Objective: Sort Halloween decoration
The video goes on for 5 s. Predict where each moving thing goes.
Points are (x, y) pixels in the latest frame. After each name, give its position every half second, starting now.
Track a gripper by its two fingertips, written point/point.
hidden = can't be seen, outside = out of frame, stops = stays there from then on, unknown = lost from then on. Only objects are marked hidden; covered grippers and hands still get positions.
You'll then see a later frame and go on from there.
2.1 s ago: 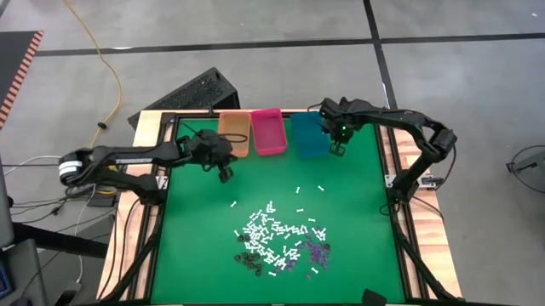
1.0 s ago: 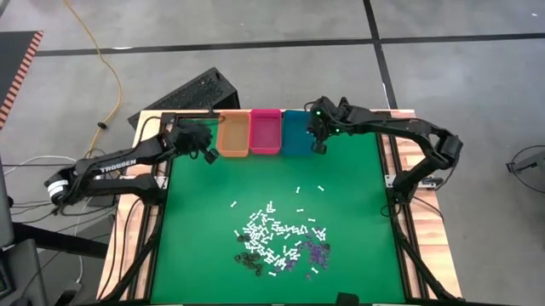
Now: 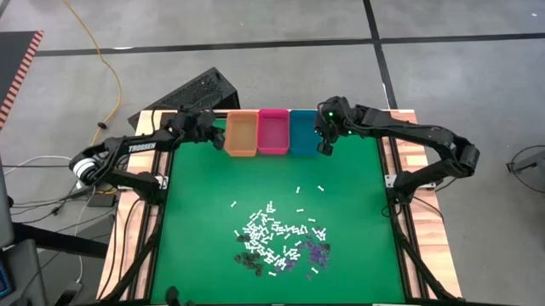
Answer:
robot's left gripper: (224, 130)/(224, 130) (215, 122)/(215, 122) (217, 131)/(220, 135) (216, 129)/(220, 134) (216, 129)/(220, 134) (217, 127)/(221, 131) (222, 125)/(227, 129) (225, 122)/(229, 126) (228, 127)/(232, 132) stops
robot's right gripper: (315, 132)/(315, 132) (331, 174)/(333, 170) (320, 186)/(326, 177) (318, 182)/(324, 173) (319, 187)/(325, 177) (317, 187)/(324, 177) (320, 187)/(327, 177) (314, 190)/(321, 180) (322, 193)/(328, 184) (320, 194)/(325, 186) (318, 193)/(320, 191)

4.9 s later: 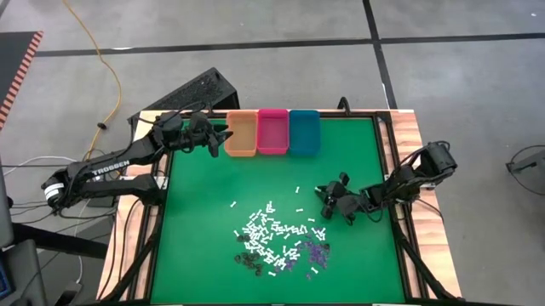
small white bone: (318, 189) (312, 185) (307, 181) (294, 185) (292, 185) (292, 185) (292, 184) stops
robot's right gripper: (318, 194)/(320, 190) (317, 190)/(318, 189) (307, 167)/(307, 166) (296, 169)/(298, 165) (285, 187)/(289, 176) (292, 190)/(296, 181) (295, 184)/(296, 182) (293, 181)/(294, 180) (294, 166)/(295, 164) (290, 184)/(290, 175) (291, 181)/(290, 173)

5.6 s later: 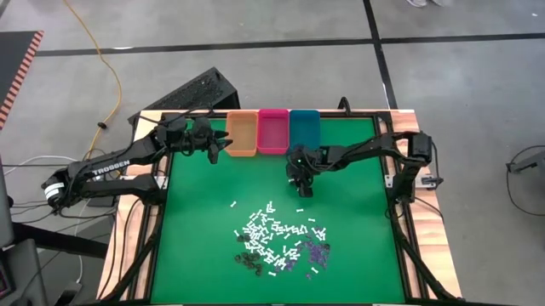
small white bone: (291, 180) (292, 180) (295, 174) (295, 154) hidden hidden hidden hidden (313, 131) stops
robot's right gripper: (292, 183)/(291, 176) (294, 180)/(294, 179) (293, 175)/(293, 175) (300, 137)/(300, 137) (302, 136)/(304, 131) (297, 177)/(296, 168) (301, 191)/(298, 182) (301, 192)/(296, 184) (302, 192)/(297, 186) (302, 190)/(300, 188) (301, 187)/(300, 187)

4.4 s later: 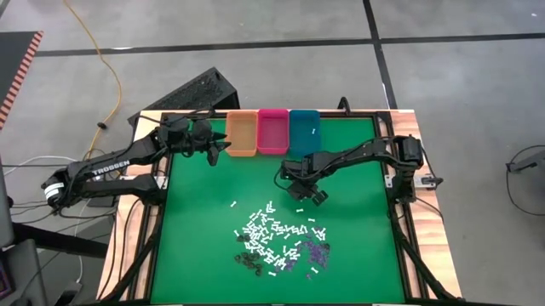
small white bone: hidden hidden (300, 191) (299, 194) (298, 197) hidden hidden hidden hidden hidden (306, 147)
robot's right gripper: (302, 190)/(300, 188) (301, 189)/(300, 188) (301, 172)/(300, 171) (292, 188)/(293, 182) (294, 198)/(296, 188) (298, 197)/(301, 188) (294, 201)/(298, 192) (300, 200)/(302, 196) (300, 197)/(301, 196) (299, 172)/(300, 170) (311, 136)/(312, 135)

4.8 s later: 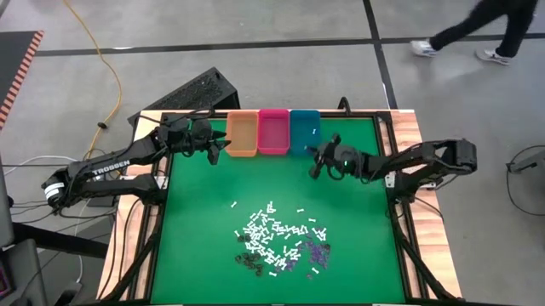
small white bone: (300, 210) (300, 210) (300, 210) (300, 210) hidden (300, 210) (300, 210) hidden hidden hidden (307, 140)
robot's right gripper: (307, 143)/(309, 141) (308, 135)/(313, 130) (298, 172)/(300, 163) (293, 204)/(294, 194) (299, 211)/(300, 202) (301, 212)/(301, 202) (298, 215)/(298, 206) (300, 210)/(300, 207) (298, 208)/(298, 206) (295, 184)/(296, 182) (307, 140)/(308, 138)

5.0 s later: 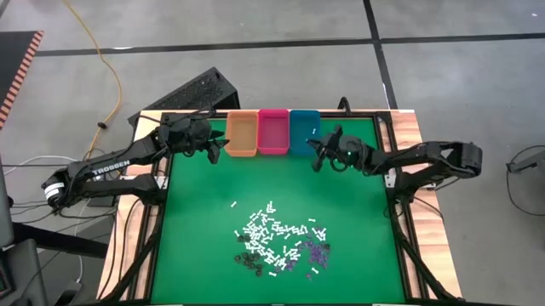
small white bone: (307, 140) (312, 139) (295, 142) stops
robot's left gripper: (224, 134)/(229, 140) (224, 134)/(229, 140) (223, 137)/(228, 143) (223, 136)/(228, 142) (223, 136)/(228, 142) (223, 136)/(228, 142) (223, 138)/(228, 143) (230, 136)/(235, 142) (233, 140)/(237, 147) stops
robot's right gripper: (307, 140)/(308, 138) (310, 137)/(313, 133) (300, 174)/(301, 166) (311, 211)/(312, 202) (315, 217)/(316, 208) (309, 211)/(311, 202) (311, 216)/(312, 207) (313, 222)/(314, 213) stops

